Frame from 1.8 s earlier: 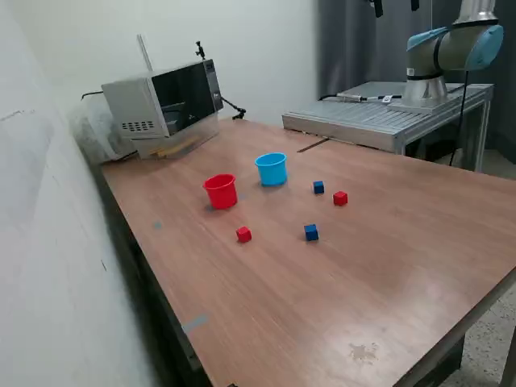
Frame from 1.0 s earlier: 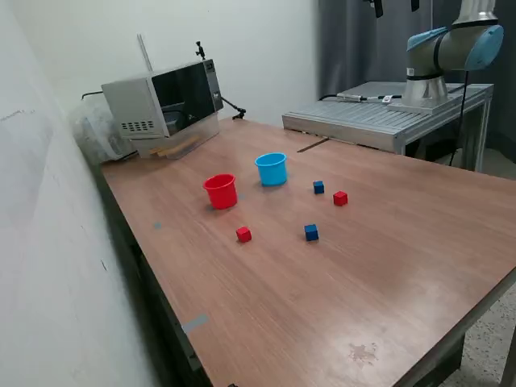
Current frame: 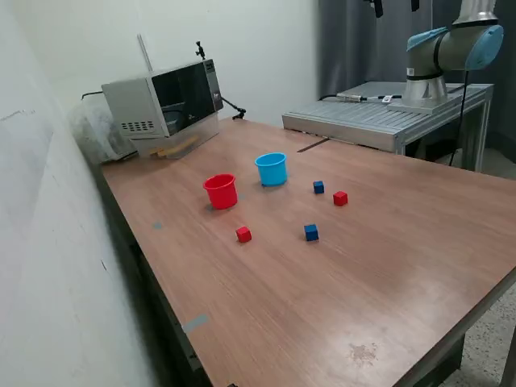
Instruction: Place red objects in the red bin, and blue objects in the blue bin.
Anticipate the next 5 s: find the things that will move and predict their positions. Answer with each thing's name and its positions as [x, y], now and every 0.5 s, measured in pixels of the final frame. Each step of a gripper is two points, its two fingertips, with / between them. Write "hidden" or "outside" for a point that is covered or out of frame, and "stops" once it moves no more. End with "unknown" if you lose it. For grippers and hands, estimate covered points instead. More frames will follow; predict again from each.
blue cube: [318, 187] [318, 187] [318, 187] [318, 187] [318, 187] [318, 187] [318, 187] [318, 187] [318, 187] [318, 187] [314, 173]
gripper: [382, 16]/[415, 9] [381, 15]/[415, 9] [379, 12]/[413, 5] [362, 11]/[394, 5] [340, 65]/[366, 64] [331, 123]/[350, 129] [314, 153]/[328, 162] [314, 167]/[325, 178] [314, 177]/[324, 189] [316, 190]/[316, 190] [311, 180]/[311, 180]

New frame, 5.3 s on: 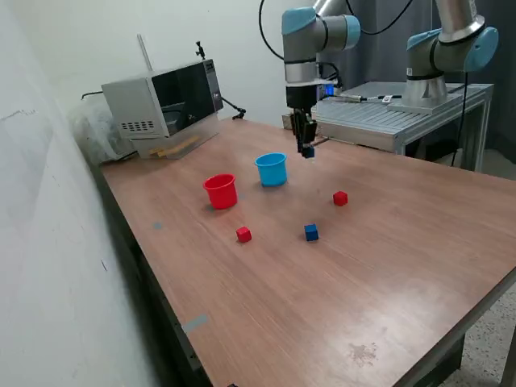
blue cube: [308, 152] [274, 141] [270, 148] hidden hidden hidden hidden hidden hidden hidden hidden
gripper: [303, 154]/[303, 154] [270, 143]/[270, 143] [266, 150]/[266, 150] [265, 150]/[265, 150] [264, 136]/[269, 143] [301, 115]/[316, 120] [313, 145]/[326, 154] [309, 202]/[321, 219] [319, 224]/[335, 243] [305, 223]/[318, 242] [301, 222]/[312, 241]

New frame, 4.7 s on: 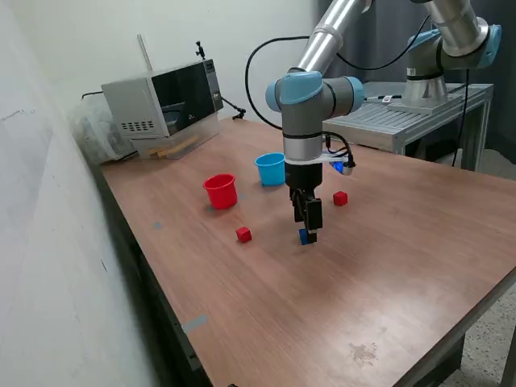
blue cube: [306, 236] [306, 236] [304, 225] [289, 178] [277, 150] [273, 148] hidden hidden hidden hidden hidden
gripper: [301, 222]/[313, 241] [305, 231]/[309, 238] [309, 235]/[309, 235] [296, 169]/[296, 169] [273, 149]/[273, 149] [273, 149]/[273, 149] [270, 148]/[270, 148] [271, 149]/[271, 149] [272, 139]/[278, 148] [312, 141]/[333, 149] [319, 161]/[342, 170]

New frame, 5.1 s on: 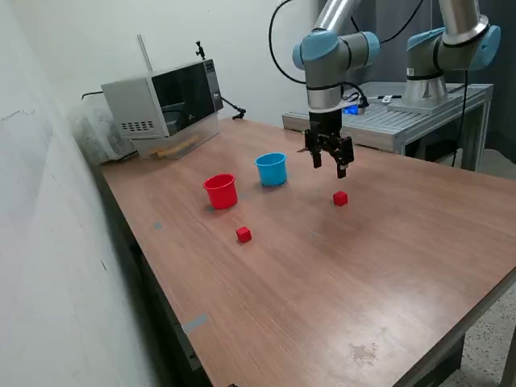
red cube: [340, 198] [340, 198] [340, 198] [340, 198] [340, 198] [340, 196] [319, 164] [261, 147] [226, 158] [221, 164] [217, 171]
gripper: [319, 167]/[342, 176] [324, 180]/[347, 190] [333, 183]/[359, 192] [331, 184]/[356, 193] [331, 190]/[356, 200] [343, 200]/[343, 200] [330, 166]/[330, 166] [254, 142]/[254, 142] [226, 160]/[226, 160] [222, 167]/[222, 167] [216, 173]/[216, 173]

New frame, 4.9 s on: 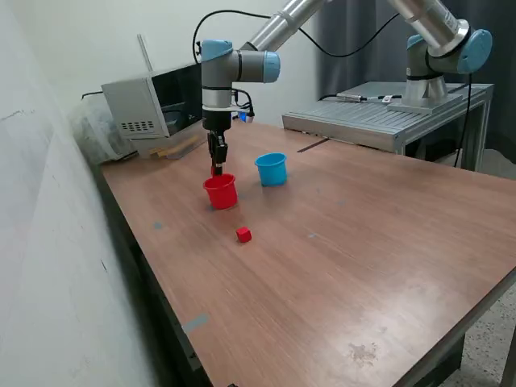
red cube: [244, 235] [244, 235] [244, 235] [244, 235] [244, 235] [244, 235] [244, 235] [244, 235] [244, 235] [246, 237] [230, 205]
gripper: [217, 173]/[217, 173] [215, 173]/[215, 173] [214, 148]/[221, 158] [249, 128]/[266, 135] [262, 136]/[283, 142] [253, 190]/[274, 201] [243, 208]/[262, 221] [241, 220]/[259, 234] [237, 224]/[254, 238] [246, 237]/[246, 237] [233, 217]/[233, 217]

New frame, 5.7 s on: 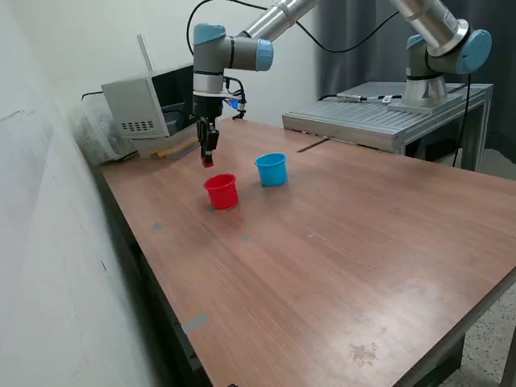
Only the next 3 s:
red cube: [207, 161] [217, 167] hidden hidden hidden hidden hidden
gripper: [206, 162]/[206, 162] [216, 167]/[216, 167] [216, 168]/[216, 168] [222, 150]/[232, 158] [278, 61]/[297, 62] [335, 6]/[363, 2] [360, 12]/[389, 7]

